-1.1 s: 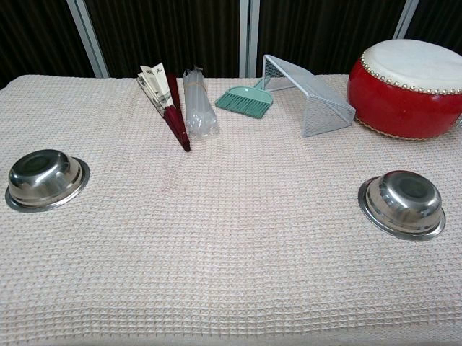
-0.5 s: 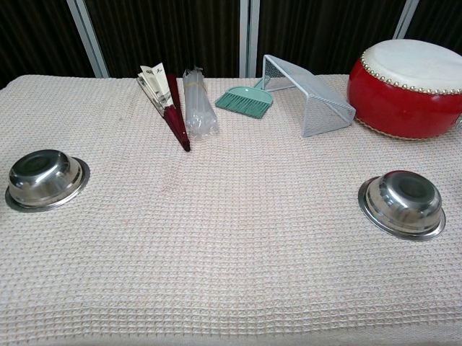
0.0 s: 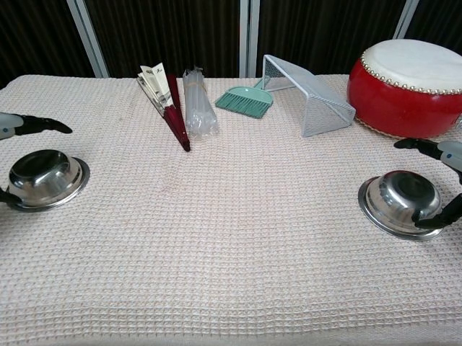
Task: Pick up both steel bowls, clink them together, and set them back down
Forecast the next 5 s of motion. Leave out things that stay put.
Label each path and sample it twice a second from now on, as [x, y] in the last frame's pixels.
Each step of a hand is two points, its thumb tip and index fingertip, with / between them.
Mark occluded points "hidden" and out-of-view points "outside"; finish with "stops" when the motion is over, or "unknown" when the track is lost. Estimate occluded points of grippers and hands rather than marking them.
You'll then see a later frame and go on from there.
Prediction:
steel bowl: [47, 181] [46, 183] [45, 163] [59, 83] [122, 20] [176, 25] [153, 20] [167, 27] [195, 28] [143, 15] [64, 90]
steel bowl: [402, 205] [398, 203] [401, 187] [388, 122] [304, 56] [225, 44] [230, 35] [221, 33] [213, 35] [235, 36] [323, 79]
left robot hand: [21, 201]/[71, 132] [33, 207]/[79, 149] [32, 187]/[69, 136] [59, 100]/[71, 59] [135, 35]/[119, 0] [188, 49]/[170, 0] [167, 40]/[148, 0] [176, 56]/[159, 0] [200, 59]/[182, 0] [156, 36]/[134, 0] [62, 113]/[74, 67]
right robot hand: [416, 224]/[394, 145] [399, 227]/[379, 157] [398, 214]/[381, 152] [378, 140]/[379, 85] [292, 53]/[303, 19] [226, 17]/[224, 10] [241, 0]/[232, 5] [241, 0]/[224, 6] [233, 0]/[216, 10] [252, 0]/[238, 7] [328, 79]/[322, 42]

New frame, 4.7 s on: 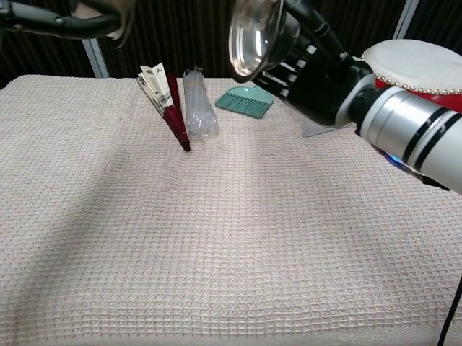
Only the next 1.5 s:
steel bowl: [105, 5] [38, 146] [56, 168] [71, 185]
steel bowl: [263, 35] [362, 109] [398, 157] [426, 196]
left robot hand: [119, 23]/[95, 0] [24, 174]/[59, 112] [13, 171]/[48, 95] [4, 169]/[38, 81]
right robot hand: [284, 0]/[266, 3] [358, 131]/[359, 68] [410, 157]/[416, 98] [452, 177]/[461, 123]

